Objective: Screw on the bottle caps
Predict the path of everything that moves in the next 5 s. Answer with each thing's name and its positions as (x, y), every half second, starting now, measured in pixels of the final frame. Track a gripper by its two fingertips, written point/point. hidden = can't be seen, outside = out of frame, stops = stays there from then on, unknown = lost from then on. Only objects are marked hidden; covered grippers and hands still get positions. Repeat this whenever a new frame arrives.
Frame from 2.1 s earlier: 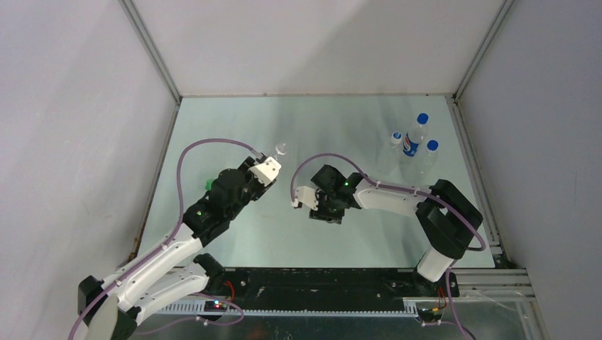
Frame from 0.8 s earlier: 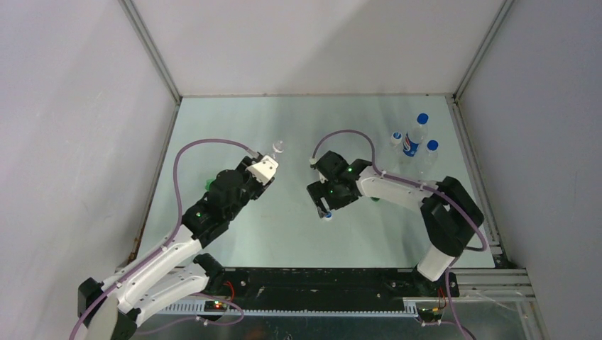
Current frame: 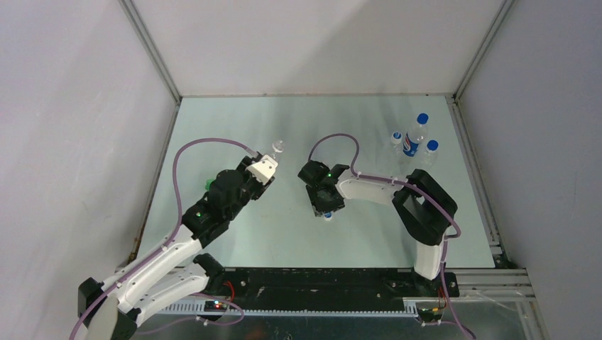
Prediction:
clear plastic bottle: (267, 168) (267, 168) (278, 173) (294, 186) (301, 195) (300, 200) (300, 206) (298, 213) (298, 209) (301, 196) (305, 192)
white and blue bottle cap: (327, 216) (325, 216) (326, 199) (331, 187) (330, 185) (325, 191) (324, 196) (323, 202) (320, 197) (320, 184) (325, 179)
robot's left gripper: (254, 165)/(266, 174) (254, 165)/(266, 174) (267, 171)/(277, 182) (293, 187)/(297, 201) (301, 201)/(302, 215) (302, 202)/(302, 217) (299, 209)/(298, 223) (297, 217)/(296, 231) (296, 209)/(298, 223) (295, 190)/(302, 202) (297, 182)/(305, 193)
robot's right gripper: (321, 213)/(333, 209) (324, 213)/(329, 212) (321, 196)/(327, 194) (331, 180)/(334, 175) (329, 185)/(329, 177) (324, 192)/(324, 184) (324, 198)/(322, 190) (323, 206)/(320, 198) (318, 199)/(318, 191) (318, 178)/(322, 175) (317, 172)/(329, 173)

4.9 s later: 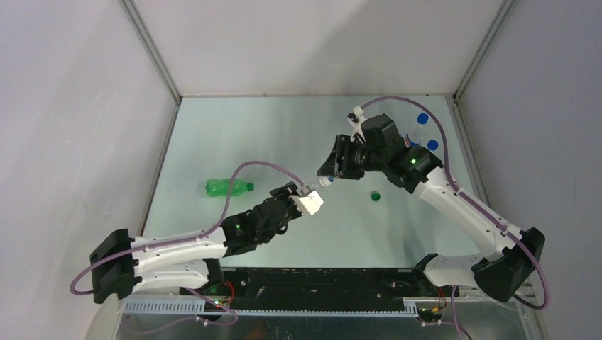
clear plastic bottle: (305, 193) (304, 188) (306, 198) (309, 202) (308, 199) (305, 197) (313, 195) (311, 194) (315, 205) (315, 208) (310, 201)
white and blue bottle cap: (325, 179) (324, 175) (328, 190) (331, 193) (330, 190) (329, 190) (337, 192) (336, 190) (339, 201) (339, 205) (334, 200)
robot's left gripper: (294, 183)/(302, 195) (297, 183)/(303, 196) (310, 201)/(310, 216) (311, 205)/(310, 220) (306, 201)/(307, 215) (291, 181)/(296, 194) (298, 180)/(302, 193) (304, 188)/(306, 203) (310, 205)/(308, 219) (310, 208)/(308, 222) (299, 197)/(302, 211)
robot's right gripper: (319, 172)/(329, 174) (329, 166)/(342, 147) (340, 201)/(338, 174) (334, 203)/(331, 187) (330, 195)/(329, 185) (326, 184)/(331, 185) (324, 170)/(335, 173) (340, 187)/(345, 166) (344, 213)/(340, 192) (339, 211)/(337, 201) (327, 196)/(330, 190)

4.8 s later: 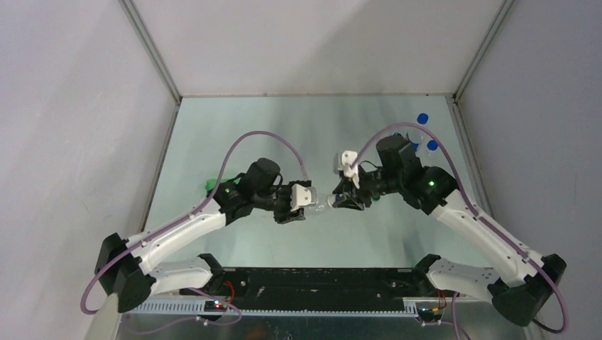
clear plastic bottle: (309, 203) (312, 198) (300, 191) (299, 194) (302, 198) (302, 200) (297, 199) (294, 195) (294, 187) (296, 184) (300, 193)
white and blue bottle cap: (333, 200) (337, 199) (324, 188) (322, 190) (325, 195) (325, 198) (320, 196) (318, 191) (320, 185) (320, 181) (324, 191)
robot's left gripper: (305, 204)/(306, 218) (300, 182)/(303, 195) (286, 179)/(290, 192) (294, 189)/(296, 204) (299, 198)/(299, 213) (299, 199)/(299, 214) (293, 195)/(295, 209) (287, 182)/(291, 196) (283, 175)/(288, 185) (282, 170)/(289, 181) (294, 185)/(296, 199)
robot's right gripper: (332, 204)/(332, 195) (323, 183)/(323, 183) (330, 175)/(340, 164) (335, 203)/(335, 180) (331, 207)/(329, 187) (327, 205)/(326, 195) (321, 198)/(321, 189) (321, 192)/(324, 188) (320, 186)/(325, 187) (321, 177)/(328, 175) (332, 206)/(332, 182)

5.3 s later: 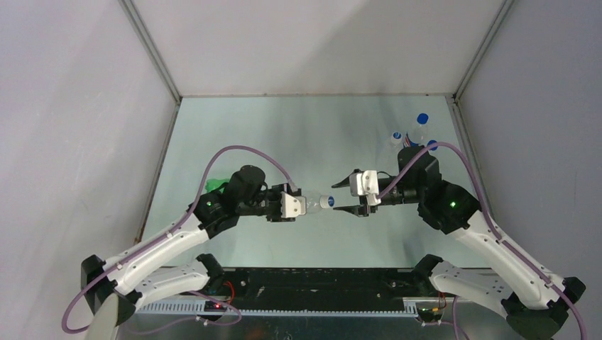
clear plastic bottle: (304, 202) (305, 202) (300, 196) (299, 191) (301, 188) (302, 186) (301, 184) (312, 179) (346, 171) (370, 166) (371, 165)
white and blue bottle cap: (327, 202) (328, 201) (323, 195) (323, 189) (325, 184) (324, 178) (321, 173) (329, 167) (356, 159) (376, 154) (375, 151)
robot's left gripper: (299, 196)/(300, 211) (301, 196)/(301, 211) (296, 192)/(298, 207) (290, 180)/(295, 193) (293, 178)/(300, 190) (295, 177)/(304, 189) (296, 177)/(306, 188) (287, 169)/(309, 189) (263, 172)/(289, 185) (231, 165)/(261, 171) (231, 169)/(259, 176)
robot's right gripper: (333, 207)/(331, 188) (328, 207)/(327, 195) (322, 200)/(322, 190) (321, 187)/(325, 183) (320, 175)/(331, 169) (319, 171)/(330, 164) (321, 166)/(322, 165) (325, 160)/(329, 157) (359, 151)/(364, 149) (374, 145)/(380, 143) (372, 143)/(379, 141)

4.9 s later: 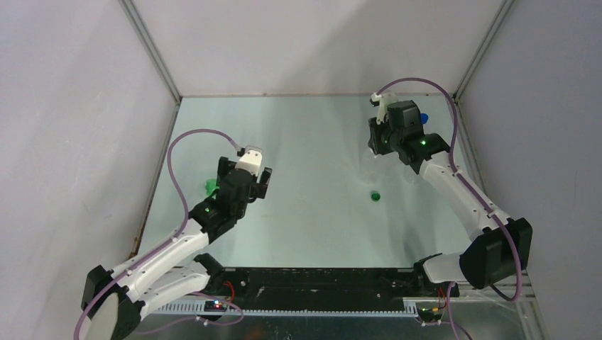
green bottle cap: (375, 196) (375, 196) (375, 196) (375, 196) (375, 196) (375, 196) (376, 197) (371, 197) (349, 191) (324, 186) (316, 193)
robot's left gripper: (231, 169)/(259, 176) (232, 170)/(260, 177) (234, 170)/(262, 178) (241, 168)/(268, 177) (243, 168)/(270, 176) (245, 168)/(272, 176) (246, 168)/(273, 177) (251, 169)/(277, 179) (266, 169)/(289, 185) (299, 175)/(310, 203) (313, 181)/(317, 204)
robot's right gripper: (373, 143)/(378, 141) (370, 146)/(383, 142) (373, 143)/(392, 138) (389, 172)/(407, 173) (388, 200)/(397, 206) (381, 192)/(388, 198) (379, 195)/(384, 199) (381, 201)/(381, 201) (355, 190)/(355, 190) (324, 180)/(324, 180) (315, 188)/(315, 188)

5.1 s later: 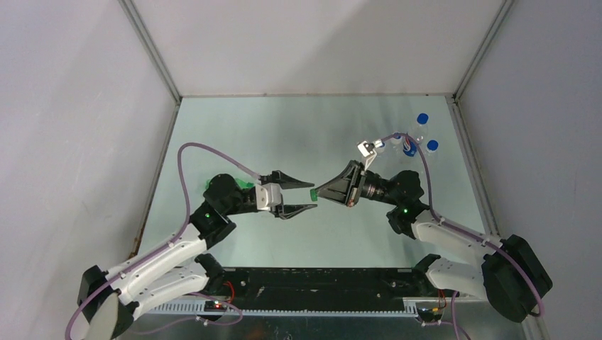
green bottle cap: (314, 194) (311, 190) (308, 182) hidden hidden (324, 197) stops
green plastic bottle: (229, 187) (229, 187) (229, 187) (229, 187) hidden hidden hidden hidden (247, 179) (264, 184) (274, 193)
robot's left gripper: (315, 185)/(317, 204) (316, 190)/(317, 199) (308, 177)/(311, 184) (309, 185)/(315, 188) (313, 197)/(327, 203) (286, 170)/(309, 184) (232, 175)/(247, 195) (222, 178)/(233, 197) (245, 171)/(255, 182) (268, 190)/(281, 198) (268, 195)/(284, 205)
robot's right gripper: (314, 190)/(314, 190) (313, 190)/(313, 188) (342, 181)/(355, 179) (350, 202)/(364, 200) (357, 208)/(375, 204) (354, 208)/(373, 202) (347, 207)/(365, 198) (343, 205)/(359, 195) (342, 205)/(358, 195) (339, 204)/(356, 196) (334, 209)/(353, 200)

